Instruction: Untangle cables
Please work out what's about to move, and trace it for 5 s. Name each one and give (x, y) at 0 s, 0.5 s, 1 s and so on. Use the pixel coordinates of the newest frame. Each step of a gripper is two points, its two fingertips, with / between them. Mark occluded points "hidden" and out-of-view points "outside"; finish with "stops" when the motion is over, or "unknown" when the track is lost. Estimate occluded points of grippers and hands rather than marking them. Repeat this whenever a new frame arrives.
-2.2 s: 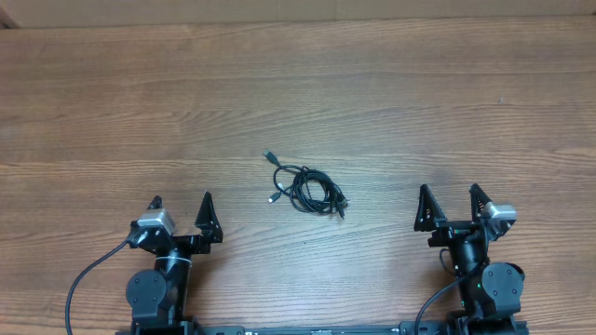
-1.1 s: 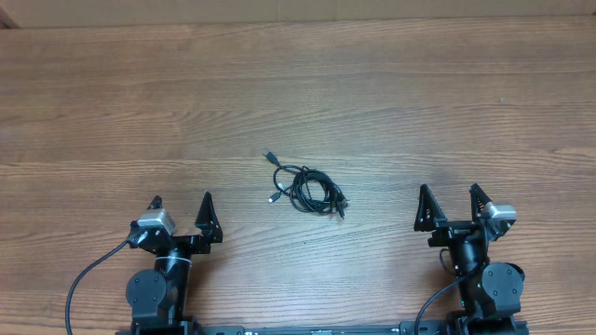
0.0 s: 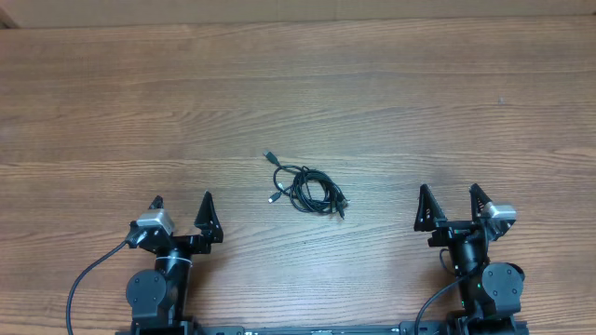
tangled black cable bundle: (309, 188) (309, 188) (309, 188) (309, 188) (309, 188) (309, 188) (309, 188) (309, 189) (307, 192) (311, 181) (330, 171)
robot's left gripper: (163, 198)/(208, 194) (166, 201)/(210, 196) (169, 191)/(213, 184) (181, 173)/(226, 166) (238, 186)/(278, 194) (256, 182)/(293, 194) (272, 167)/(304, 178) (288, 174)/(309, 184) (294, 186)/(298, 188) (301, 171)/(301, 171) (316, 155)/(316, 155)
robot's right gripper: (426, 187)/(471, 187) (426, 187)/(470, 187) (426, 187)/(470, 187) (426, 187)/(471, 187) (421, 190)/(465, 188) (419, 201)/(463, 201) (416, 198)/(462, 202) (409, 194)/(454, 202) (406, 195)/(451, 203) (392, 174)/(426, 177) (386, 167)/(399, 166)

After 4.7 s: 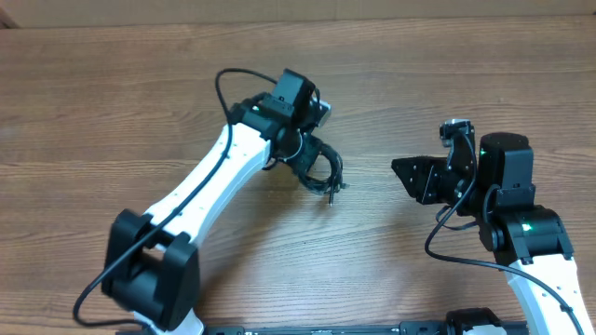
tangled black cable bundle: (319, 167) (337, 174) (350, 182) (358, 180) (345, 171) (318, 157) (333, 170) (333, 171) (327, 169) (332, 172) (332, 167)
robot's left gripper: (306, 155)/(306, 155) (328, 161)/(328, 162) (341, 163)/(341, 163) (346, 171)/(346, 171) (297, 131)/(297, 131) (301, 140)/(302, 140) (320, 151)/(320, 151) (321, 152)/(322, 152) (312, 150)/(312, 150) (318, 154)/(318, 154) (318, 154)/(318, 155)
robot's right gripper: (395, 164)/(408, 164) (371, 172)/(385, 170) (364, 180)/(367, 180) (387, 191)/(387, 191) (412, 193)/(412, 193) (367, 167)/(378, 168) (356, 163)/(364, 161) (360, 182)/(366, 182) (357, 173)/(368, 172) (352, 177)/(361, 176) (367, 189)/(367, 189)

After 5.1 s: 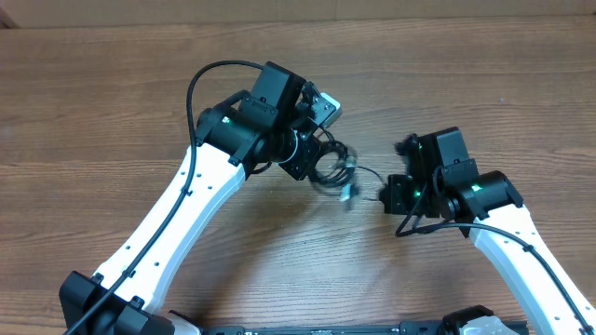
tangled black cable bundle: (332, 166) (319, 166) (328, 172) (335, 177) (327, 178) (327, 177) (329, 174) (323, 168) (310, 157) (324, 165) (323, 167)
robot's left gripper: (314, 153)/(314, 153) (307, 149)/(307, 149) (325, 154)/(325, 154) (332, 154)/(333, 155) (314, 160)/(322, 166) (302, 158)/(319, 170) (313, 154)/(313, 154) (292, 139)/(293, 139) (287, 141)/(287, 141) (310, 153)/(310, 153) (309, 151)/(309, 152)
robot's right gripper: (384, 196)/(384, 196) (396, 177)/(424, 185) (348, 169)/(363, 168) (354, 181)/(354, 181) (343, 173)/(343, 173) (339, 170)/(339, 170) (338, 172)/(338, 172) (381, 197)/(390, 197) (367, 171)/(376, 170) (348, 164)/(353, 162) (342, 170)/(348, 168)

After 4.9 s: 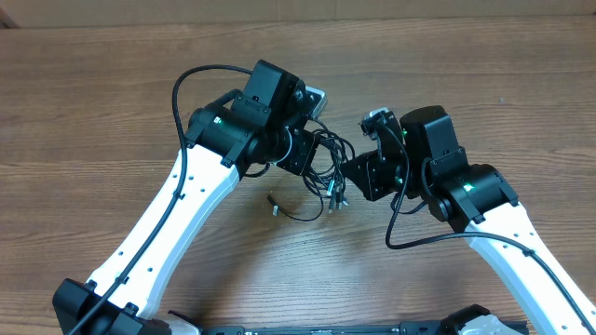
robot's left gripper: (310, 152)/(310, 152) (307, 151)/(307, 151) (299, 149)/(299, 149) (302, 150)/(303, 150) (316, 154)/(316, 154) (318, 155)/(318, 156) (318, 155)/(319, 155) (322, 152)/(322, 153) (316, 149)/(316, 149) (320, 151)/(320, 151) (328, 154)/(328, 154)
robot's right gripper: (344, 169)/(349, 167) (339, 165)/(346, 162) (342, 165)/(347, 163) (340, 171)/(346, 168) (343, 171)/(351, 167) (348, 168)/(353, 166) (345, 171)/(345, 170) (351, 190)/(351, 190) (360, 195)/(375, 193) (344, 177)/(351, 175) (350, 183)/(350, 183)

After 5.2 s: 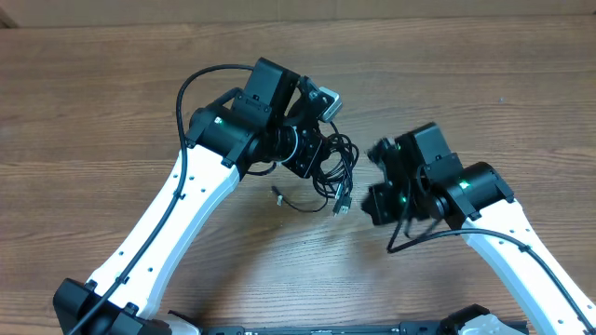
tangled black cable bundle: (333, 169) (328, 170) (324, 173) (325, 172) (324, 170) (315, 164) (302, 155) (301, 153) (307, 155) (313, 156) (315, 156)
robot's left gripper: (326, 154)/(327, 154) (323, 154)/(323, 154) (323, 154)/(323, 154) (323, 154)/(323, 154) (322, 153)/(322, 153) (311, 147)/(311, 147) (289, 135)/(289, 135) (297, 138)/(297, 138) (304, 141)/(304, 141) stops
robot's right gripper: (369, 209)/(369, 209) (351, 185)/(363, 182) (336, 179)/(346, 176) (331, 196)/(339, 193) (319, 183)/(326, 178) (307, 198)/(309, 190) (308, 204)/(309, 196) (319, 173)/(337, 164) (324, 162)/(340, 154) (332, 174)/(333, 174) (390, 208)/(390, 208)

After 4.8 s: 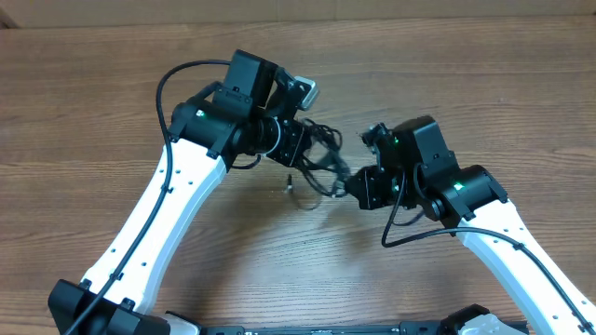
tangled black cable bundle: (319, 157) (310, 154) (306, 160) (301, 178) (297, 189) (297, 189) (297, 177) (298, 134) (303, 150) (301, 163) (300, 170)
robot's left gripper: (308, 144)/(308, 144) (305, 141)/(305, 141) (304, 140)/(304, 140) (263, 125)/(287, 135) (268, 134)/(291, 141) (274, 158)/(295, 162) (288, 166)/(288, 166) (293, 100)/(293, 100) (293, 113)/(293, 113) (254, 106)/(278, 113) (256, 124)/(279, 129)
robot's right gripper: (355, 189)/(355, 189) (384, 191)/(392, 192) (342, 167)/(360, 164) (370, 184)/(390, 185) (374, 192)/(398, 193) (374, 193)/(399, 194) (374, 194)/(400, 195) (332, 162)/(368, 161) (323, 157)/(351, 153) (364, 189)/(399, 193) (368, 187)/(404, 193)

